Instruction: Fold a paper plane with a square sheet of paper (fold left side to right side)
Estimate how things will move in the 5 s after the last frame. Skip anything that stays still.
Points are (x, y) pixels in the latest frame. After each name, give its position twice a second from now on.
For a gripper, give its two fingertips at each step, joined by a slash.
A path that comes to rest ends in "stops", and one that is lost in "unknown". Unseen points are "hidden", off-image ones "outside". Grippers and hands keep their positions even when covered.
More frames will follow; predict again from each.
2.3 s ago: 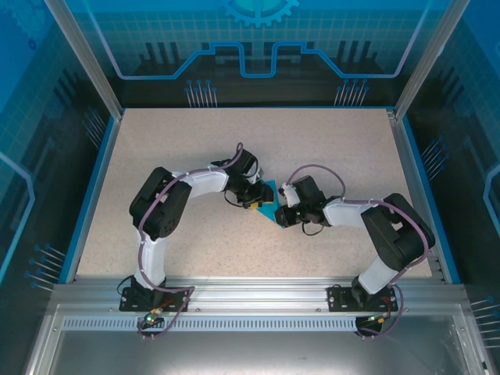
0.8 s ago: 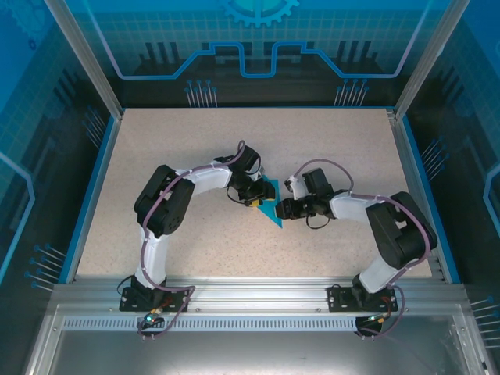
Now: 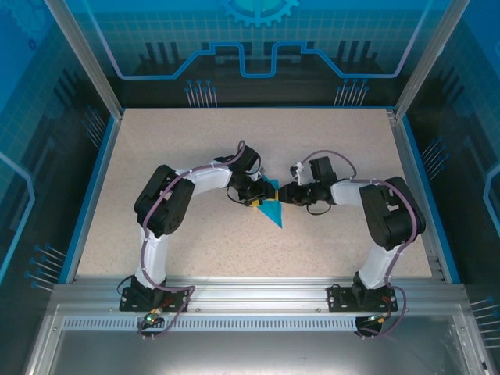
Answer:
robot's left gripper: (261, 204)/(273, 201) (261, 204)/(273, 201) (261, 204)/(273, 201) (261, 204)/(273, 201) (261, 204)/(273, 201) (261, 204)/(273, 201) (261, 204)/(273, 200) (270, 192)/(275, 191) (268, 196)/(273, 195) stops
robot's right gripper: (276, 197)/(280, 198) (276, 195)/(276, 195) (276, 197)/(277, 197) (277, 199)/(278, 199) (277, 199)/(278, 199) (277, 199)/(278, 199) (277, 200)/(279, 200) (277, 200)/(279, 200) (277, 200)/(279, 200) (280, 191)/(286, 192) (274, 212)/(278, 213)

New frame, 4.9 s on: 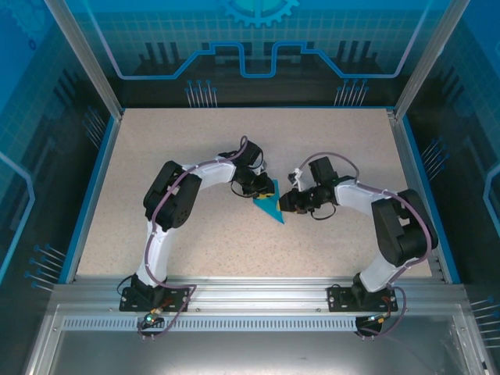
robot's left gripper: (268, 197)/(272, 195) (268, 197)/(272, 195) (268, 197)/(272, 195) (269, 198)/(273, 197) (270, 200)/(274, 198) (270, 200)/(274, 198) (270, 199)/(275, 197) (269, 198)/(275, 196) (267, 193)/(272, 190) (257, 177)/(262, 175) (252, 177)/(256, 174)
robot's right gripper: (277, 208)/(281, 209) (274, 217)/(278, 218) (274, 220)/(278, 221) (278, 225)/(281, 225) (284, 235)/(287, 236) (279, 215)/(281, 215) (278, 220)/(280, 220) stops

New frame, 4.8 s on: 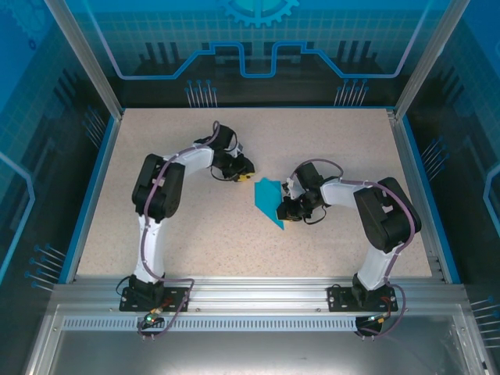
teal folded paper: (269, 200) (269, 200) (269, 201) (270, 201) (270, 201) (270, 201) (270, 201) (270, 201) (272, 205) (274, 210) (274, 210)
robot's left gripper: (249, 177)/(253, 174) (270, 187)/(274, 185) (269, 189)/(272, 187) (269, 189)/(272, 188) (269, 189)/(272, 188) (269, 189)/(272, 188) (269, 189)/(272, 188) (268, 189)/(271, 188) (268, 190)/(272, 188) (263, 182)/(270, 179) (252, 190)/(263, 184)
robot's right gripper: (278, 219)/(280, 220) (278, 219)/(280, 219) (280, 220)/(282, 220) (279, 210)/(281, 211) (267, 203)/(269, 204) (269, 205)/(270, 206) (274, 212)/(276, 213) (278, 218)/(280, 219) (281, 224)/(283, 225) (291, 241)/(295, 242) (296, 217)/(312, 220)

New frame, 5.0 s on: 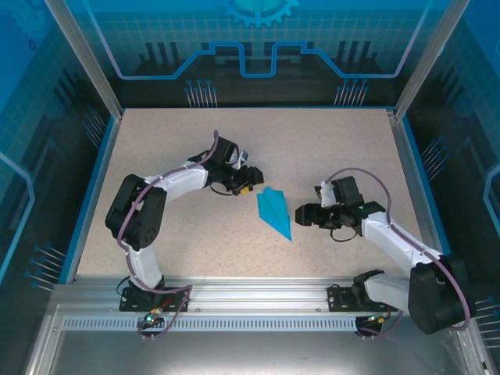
teal folded paper: (274, 210) (275, 211) (276, 210) (277, 181) (273, 173) (274, 176) (276, 177) (277, 177) (278, 178) (286, 189) (266, 195)
robot's left gripper: (252, 189)/(263, 183) (265, 204)/(274, 198) (275, 201)/(280, 198) (281, 170)/(281, 170) (270, 164)/(270, 165) (273, 170)/(273, 170) (273, 170)/(274, 170) (276, 169)/(276, 169) (273, 164)/(279, 173) (225, 142)/(247, 149) (200, 150)/(227, 151)
robot's right gripper: (296, 217)/(311, 220) (296, 213)/(314, 216) (295, 213)/(311, 216) (301, 198)/(311, 203) (294, 194)/(298, 187) (281, 197)/(285, 186) (287, 194)/(292, 183) (280, 199)/(282, 192) (283, 197)/(284, 196) (285, 191)/(286, 191) (277, 196)/(278, 195)

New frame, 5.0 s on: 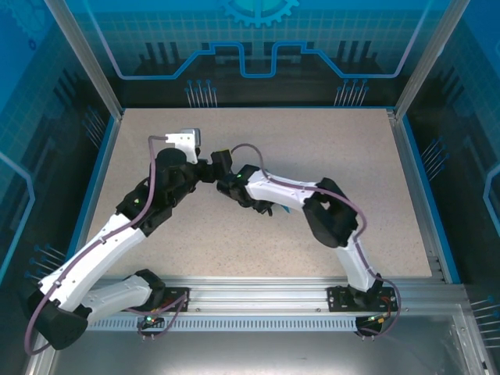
teal folded paper: (266, 195) (268, 205) (268, 203) (269, 200) (271, 201) (274, 205) (275, 208) (274, 209) stops
robot's left gripper: (200, 150)/(226, 151) (196, 157)/(225, 157) (232, 193)/(255, 187) (256, 197)/(263, 194) (268, 197)/(268, 197) (271, 201)/(271, 201) (254, 193)/(266, 198) (249, 202)/(265, 212) (262, 219)/(277, 231) (260, 219)/(270, 229) (261, 221)/(267, 227)
robot's right gripper: (276, 196)/(278, 195) (262, 222)/(280, 206) (288, 207)/(312, 205) (295, 204)/(311, 207) (296, 198)/(305, 199) (286, 196)/(288, 195) (284, 196)/(284, 196) (285, 196)/(285, 196) (284, 200)/(284, 200) stops

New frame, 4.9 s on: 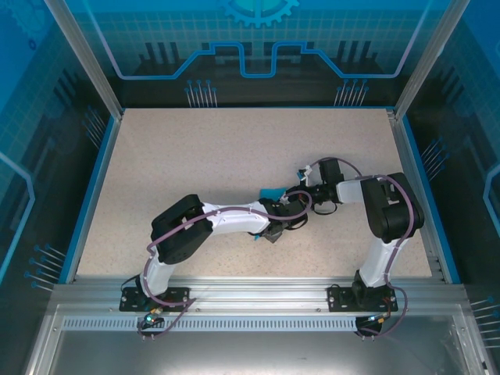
robot's left gripper: (261, 221)/(267, 227) (263, 223)/(266, 226) (263, 223)/(265, 225) (261, 222)/(263, 222) (262, 222)/(263, 222) (262, 221)/(267, 221) (250, 209)/(259, 208) (253, 206)/(260, 204) (259, 203)/(262, 202) stops
robot's right gripper: (282, 200)/(282, 200) (282, 198)/(286, 201) (295, 196)/(301, 201) (277, 208)/(285, 211) (266, 206)/(274, 208) (265, 204)/(272, 207) (265, 204)/(272, 207) (265, 204)/(272, 207) (265, 204)/(272, 207) (265, 204)/(273, 207) (275, 204)/(284, 207)

